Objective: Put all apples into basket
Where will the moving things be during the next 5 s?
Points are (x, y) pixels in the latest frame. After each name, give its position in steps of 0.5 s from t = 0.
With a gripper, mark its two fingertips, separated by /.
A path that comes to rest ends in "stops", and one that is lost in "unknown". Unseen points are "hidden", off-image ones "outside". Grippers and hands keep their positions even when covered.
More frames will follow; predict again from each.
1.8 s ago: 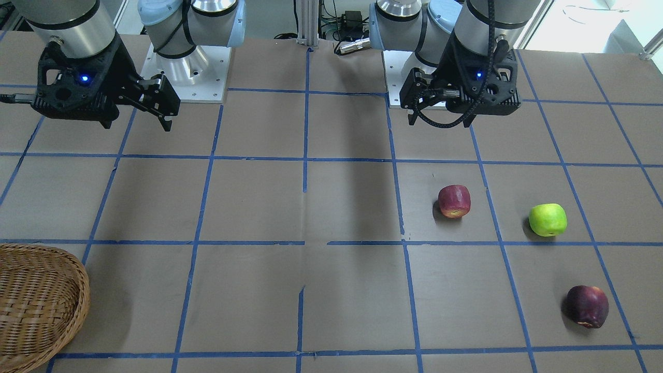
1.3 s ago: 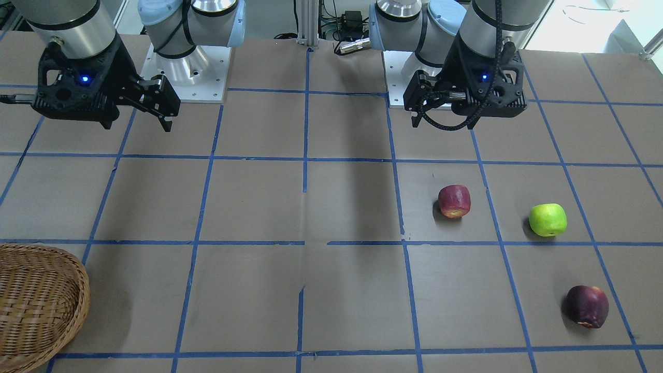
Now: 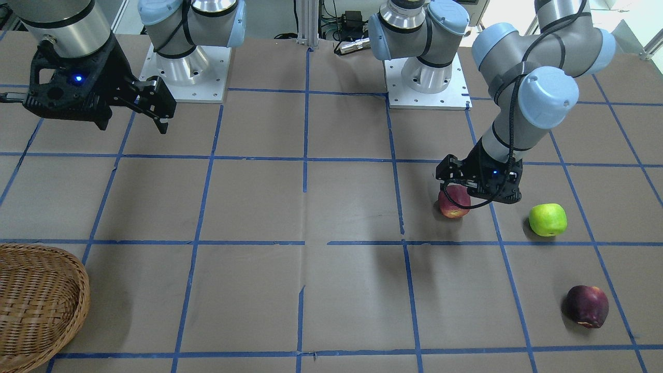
red apple: (454, 201) (454, 203) (453, 206) (451, 209) (423, 217) (362, 228) (303, 237) (296, 238) stops
robot's left gripper: (481, 193)/(443, 186) (473, 202)/(438, 195) (469, 201)/(436, 194) (468, 201)/(441, 197) (443, 210)/(415, 211) (346, 216)/(316, 223) (313, 226)/(284, 233) (335, 222)/(297, 228) (446, 199)/(405, 200) (543, 202)/(502, 194) (579, 216)/(541, 204)
robot's right gripper: (163, 128)/(107, 124) (162, 129)/(106, 124) (160, 133)/(104, 129) (154, 137)/(97, 131) (161, 137)/(104, 133) (166, 139)/(110, 136) (167, 155)/(114, 152) (171, 172)/(118, 169) (218, 200)/(168, 202) (287, 239)/(243, 242) (309, 245)/(269, 248)

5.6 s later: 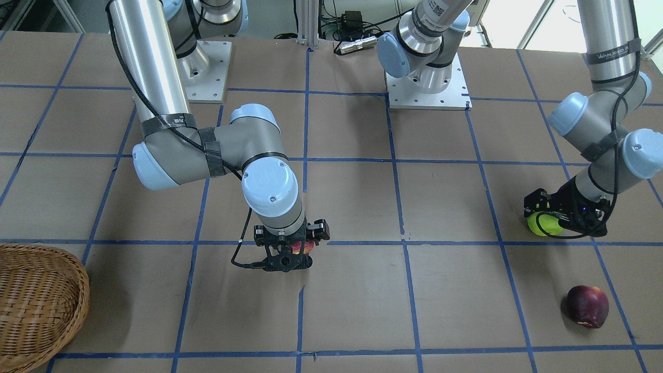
red apple: (298, 242) (298, 242) (284, 237) (220, 230) (75, 254) hidden hidden hidden hidden hidden hidden
green apple: (546, 221) (546, 221) (514, 223) (420, 230) (333, 234) (294, 236) stops
dark purple apple: (586, 307) (586, 307) (586, 307) (586, 307) (586, 307) (586, 307) (586, 307) (586, 307) (585, 305) (580, 296) (574, 287)
robot's left gripper: (560, 225)/(526, 215) (556, 226)/(526, 218) (531, 223)/(498, 219) (424, 228)/(389, 230) (319, 229)/(286, 234) (316, 230)/(278, 235) (393, 234)/(353, 235) (541, 264)/(499, 254) (616, 305)/(573, 285) (614, 314)/(575, 291) (596, 307)/(563, 288)
robot's right gripper: (316, 242)/(277, 245) (314, 239)/(277, 241) (314, 243)/(283, 246) (233, 219)/(195, 222) (83, 222)/(39, 224) outside outside outside (27, 273)/outside (197, 248)/(150, 243) (276, 233)/(235, 228)

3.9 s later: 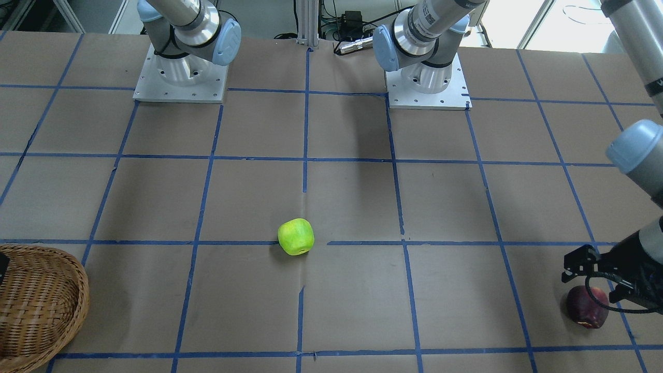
green apple: (296, 236) (296, 237) (296, 238) (296, 238) (295, 241) (293, 244) (291, 247) (216, 256) (139, 265) (90, 276) (41, 286)
dark purple apple: (586, 307) (581, 298) (576, 289) (570, 280) (507, 263) (440, 246) (374, 228) (339, 225) (314, 222) (312, 211) (309, 200)
robot's left gripper: (608, 298)/(565, 279) (620, 315)/(579, 292) (600, 310)/(565, 289) (578, 276)/(549, 264) (525, 220)/(495, 215) (449, 209)/(418, 209) (380, 216)/(349, 221) (349, 218)/(318, 221) (323, 218)/(292, 219) (336, 221)/(298, 220) (395, 176)/(350, 172)
robot's right gripper: outside (166, 251)/(116, 248) (265, 237)/(223, 231) (299, 225)/(260, 221) (320, 227)/(282, 225) (315, 238)/(279, 236) (308, 250)/(276, 247) (250, 255)/(214, 247) (123, 270)/(80, 261) (33, 281)/outside (13, 293)/outside

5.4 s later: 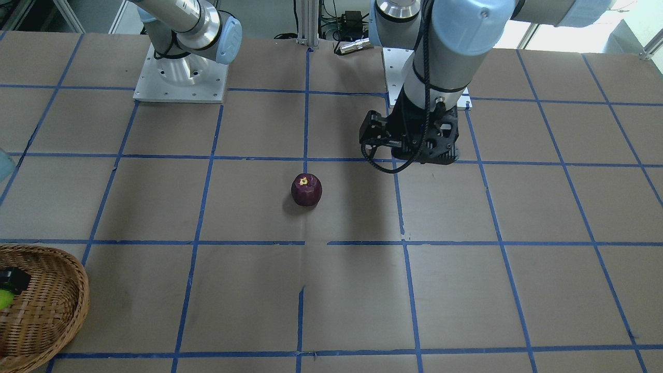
robot's left gripper: (435, 146)/(388, 141) (452, 138)/(403, 134) (457, 136)/(407, 132) stops
robot's right gripper: (9, 291)/outside (6, 292)/outside (54, 282)/outside (201, 253)/(155, 242) (292, 220)/(252, 211) (317, 207)/(280, 200) (318, 202)/(283, 195) (320, 198)/(285, 191) (326, 195)/(291, 189) (323, 196)/(295, 189) (317, 207)/(288, 199)

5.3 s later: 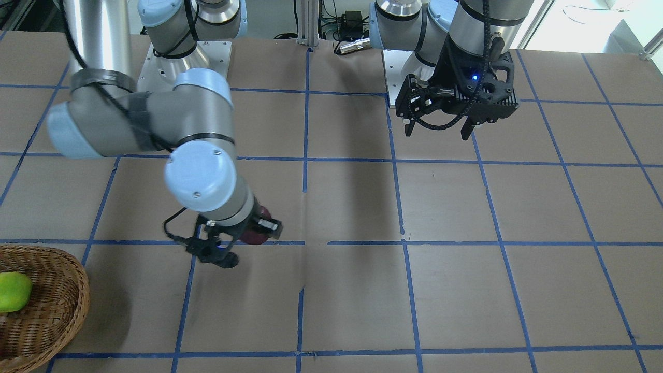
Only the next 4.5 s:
dark purple apple: (255, 227) (172, 251) (89, 275) (23, 299) (22, 322) (21, 339) stops
robot's right gripper: (273, 230)/(243, 218) (147, 268)/(112, 254) (51, 283)/(10, 274) (38, 305)/outside (46, 309)/outside (44, 255)/outside (138, 172)/(78, 165) (179, 132)/(126, 128) (188, 125)/(137, 123) (186, 116)/(135, 113)

